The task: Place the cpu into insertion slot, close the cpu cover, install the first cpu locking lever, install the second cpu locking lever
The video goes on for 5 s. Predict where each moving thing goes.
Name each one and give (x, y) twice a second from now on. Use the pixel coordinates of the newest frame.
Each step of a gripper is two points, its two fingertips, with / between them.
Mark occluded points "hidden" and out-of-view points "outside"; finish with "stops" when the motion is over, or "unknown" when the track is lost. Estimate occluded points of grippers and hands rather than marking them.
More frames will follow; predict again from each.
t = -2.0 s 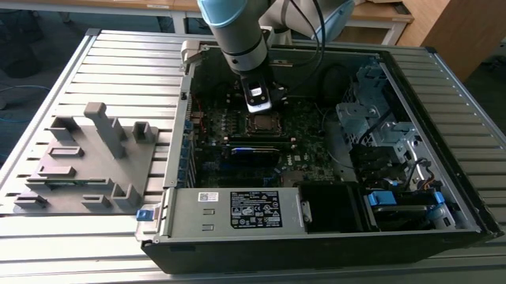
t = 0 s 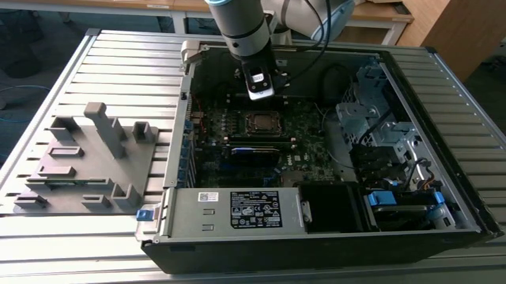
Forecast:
gripper: (271, 100)/(270, 100) (271, 100)/(271, 100) (271, 100)/(271, 100) (271, 100)/(271, 100) (270, 103)/(270, 103) (268, 108)/(268, 108) (263, 113)/(263, 113) (259, 114)/(259, 114) (259, 114)/(259, 114) (260, 111)/(260, 111) (261, 110)/(261, 110)

